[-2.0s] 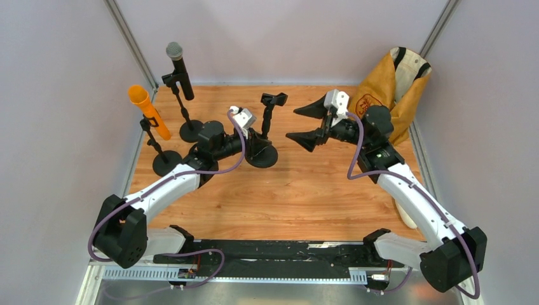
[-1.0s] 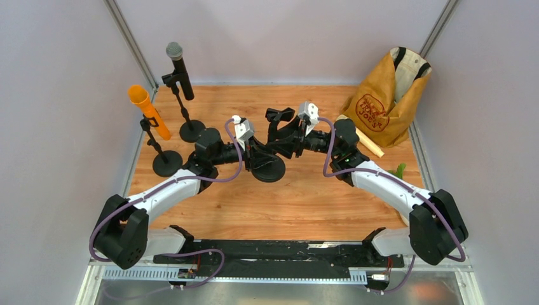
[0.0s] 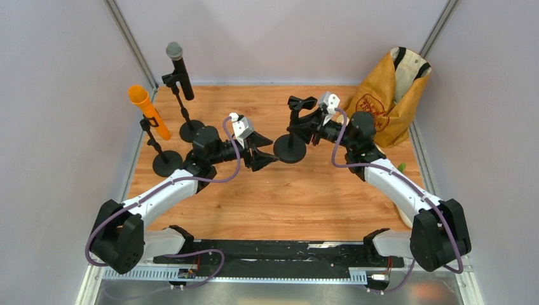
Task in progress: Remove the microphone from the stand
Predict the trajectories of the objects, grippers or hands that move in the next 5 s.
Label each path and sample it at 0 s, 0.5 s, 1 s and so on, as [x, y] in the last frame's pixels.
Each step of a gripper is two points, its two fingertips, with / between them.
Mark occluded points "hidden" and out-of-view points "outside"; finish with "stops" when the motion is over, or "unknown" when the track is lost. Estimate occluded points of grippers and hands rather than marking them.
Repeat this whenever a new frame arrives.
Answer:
black microphone stand with clamp clip: [294, 131] [322, 135] [347, 131] [349, 135] [351, 139] stops
robot's left gripper: [273, 142]/[279, 157] [271, 139]/[278, 154] [271, 139]/[278, 154] [271, 139]/[278, 155] [271, 139]/[278, 155] [271, 139]/[278, 155] [270, 138]/[278, 154] [264, 130]/[274, 144] [251, 121]/[266, 133] [221, 123]/[234, 142] [160, 143]/[184, 156]
robot's right gripper: [288, 126]/[290, 122] [315, 130]/[318, 126] [341, 123]/[345, 121] [344, 126]/[348, 124] [347, 130]/[350, 127] [340, 142]/[357, 130] [352, 145]/[373, 132] [373, 130]/[401, 114] [350, 104]/[375, 83] [318, 126]/[333, 102] [306, 130]/[321, 104]

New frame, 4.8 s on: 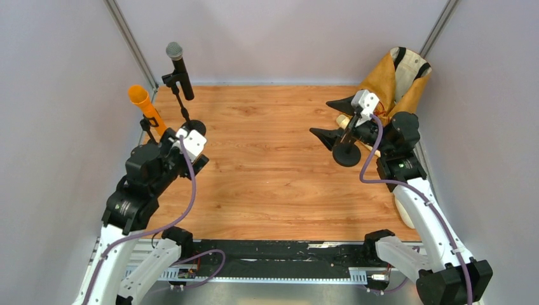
robot's left gripper: [181, 137]/[201, 153] [148, 145]/[174, 155] [131, 152]/[157, 153] [140, 139]/[162, 145] [150, 139]/[160, 143] [155, 138]/[158, 140] [161, 139]/[161, 139] [167, 138]/[167, 138] [162, 137]/[167, 141] [151, 137]/[158, 139] [146, 134]/[155, 137]
robot's right gripper: [310, 128]/[326, 103] [304, 131]/[318, 106] [299, 134]/[312, 108] [297, 135]/[310, 109] [297, 136]/[309, 111] stops

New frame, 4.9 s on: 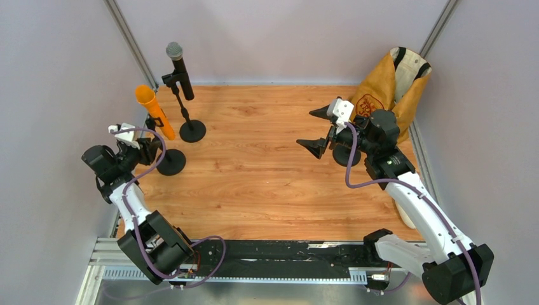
black microphone stand with ring holder: [164, 147] [166, 144] [178, 143] [213, 141] [256, 144] [270, 157] [271, 157] [273, 160] [274, 161] stops
orange microphone: [155, 111] [156, 106] [167, 103] [211, 99] [271, 101] [288, 114] [287, 117] [286, 118] [288, 121] [290, 125] [291, 127]
robot's left gripper: [150, 139]/[159, 142] [151, 127]/[160, 129] [162, 123]/[162, 123] [211, 122]/[212, 123] [266, 123]/[267, 124] [279, 137]/[280, 138] [280, 139]/[281, 140] [280, 140]/[282, 142] [275, 143]/[281, 159] [275, 128]/[274, 148] [282, 137]/[282, 148]
robot's right gripper: [297, 140]/[309, 113] [297, 142]/[308, 115] [297, 142]/[308, 115] [294, 135]/[306, 108] [288, 117]/[300, 92] [287, 109]/[302, 88] [283, 112]/[295, 94] [281, 113]/[286, 104] [283, 117]/[286, 109] [284, 124]/[287, 116] [285, 125]/[287, 116]

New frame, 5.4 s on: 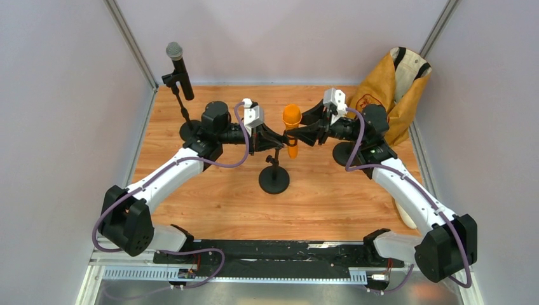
orange microphone: [292, 129] [296, 130] [298, 130] [300, 131] [301, 132] [301, 132] [303, 131] stops
robot's left gripper: [284, 143]/[284, 143] [289, 143]/[289, 145] [292, 144]/[292, 147] [293, 145]/[293, 147] stops
robot's right gripper: [287, 129]/[289, 120] [289, 130]/[291, 121] [291, 131]/[293, 122] [291, 135]/[294, 119] stops

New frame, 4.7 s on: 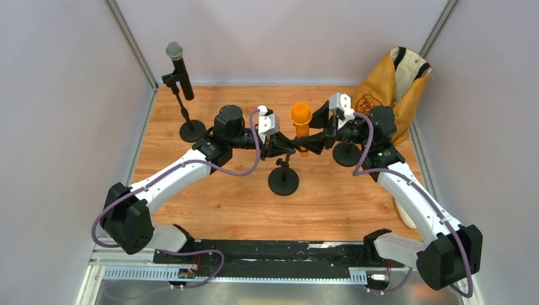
orange microphone: [302, 127] [302, 127] [306, 123] [306, 120] [306, 119] [306, 116] [320, 79] [307, 86] [305, 100] [307, 110] [311, 120]
robot's right gripper: [292, 140]/[293, 124] [292, 138]/[293, 128] [294, 135]/[295, 125] [294, 139]/[297, 119] [295, 138]/[296, 126] [296, 133]/[297, 124] [305, 90]/[310, 82] [301, 98]/[307, 95] [301, 110]/[308, 107] [303, 119]/[310, 116] [310, 125]/[316, 122]

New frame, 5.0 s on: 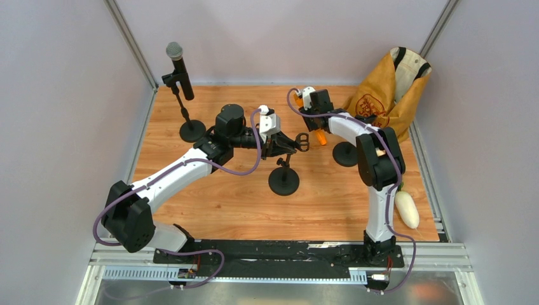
orange microphone: [311, 120] [315, 122] hidden hidden hidden hidden [329, 120] stops
robot's left gripper: [296, 147]/[296, 150] [296, 147]/[296, 150] [296, 147]/[296, 150] [296, 147]/[296, 150] [296, 147]/[296, 150] [296, 147]/[296, 150] [295, 145]/[296, 154] [290, 147]/[291, 165] [273, 141]/[275, 160] [265, 144]/[268, 161] [265, 144]/[268, 161]
robot's right gripper: [310, 125]/[316, 122] [312, 129]/[320, 122] [318, 126]/[326, 118] [323, 123]/[327, 119] [330, 123]/[334, 118] [330, 127]/[338, 116] [316, 115]/[331, 99] [311, 115]/[329, 97] [314, 152]/[328, 131] [296, 172]/[305, 150] [280, 176]/[287, 159]

